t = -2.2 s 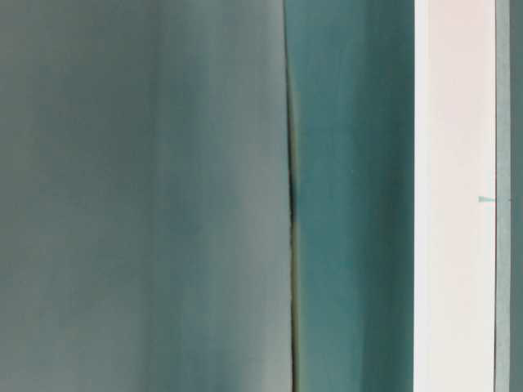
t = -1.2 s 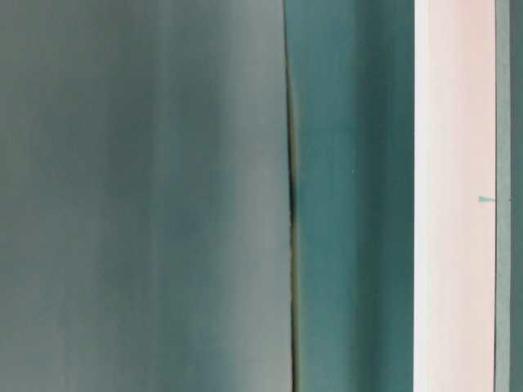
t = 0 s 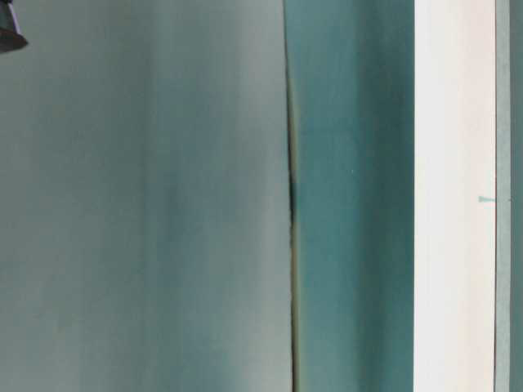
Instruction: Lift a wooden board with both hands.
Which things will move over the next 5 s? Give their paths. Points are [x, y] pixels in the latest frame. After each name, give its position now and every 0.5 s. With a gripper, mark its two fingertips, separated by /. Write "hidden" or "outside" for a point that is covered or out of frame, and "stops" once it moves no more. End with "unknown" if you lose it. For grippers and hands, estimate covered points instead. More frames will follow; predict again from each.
white wooden board: [454, 198] [454, 198] [454, 198] [454, 198] [454, 198] [454, 198] [441, 199] [425, 201] [390, 203] [280, 205] [171, 207]

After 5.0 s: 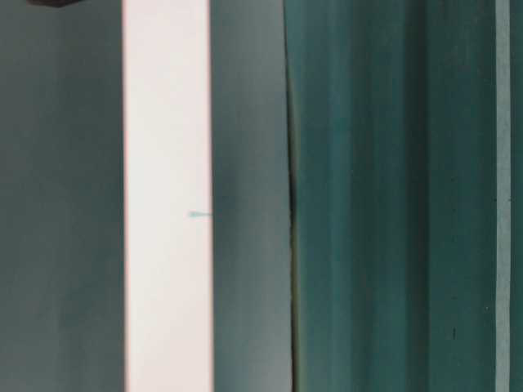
white wooden board: [168, 207] [63, 203] [2, 199] hidden hidden hidden hidden hidden [125, 204] [216, 200] [293, 201]

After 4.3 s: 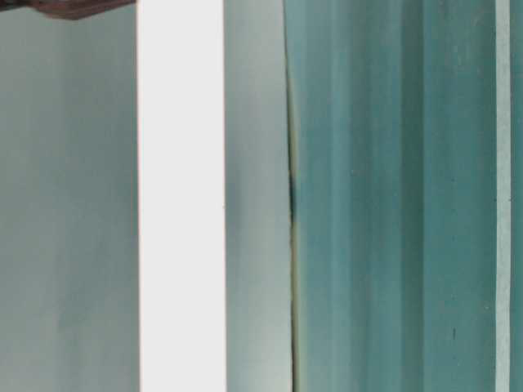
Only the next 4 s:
white wooden board: [181, 203] [264, 198] [333, 206] [392, 203] [421, 202] [446, 199] [452, 198] stops
right gripper: outside outside [322, 2]/[320, 0] [382, 1]/[380, 0] [411, 1]/[410, 0] [437, 1]/[436, 0] [441, 1]/[440, 0] [443, 1]/[441, 0] [447, 2]/[441, 0]

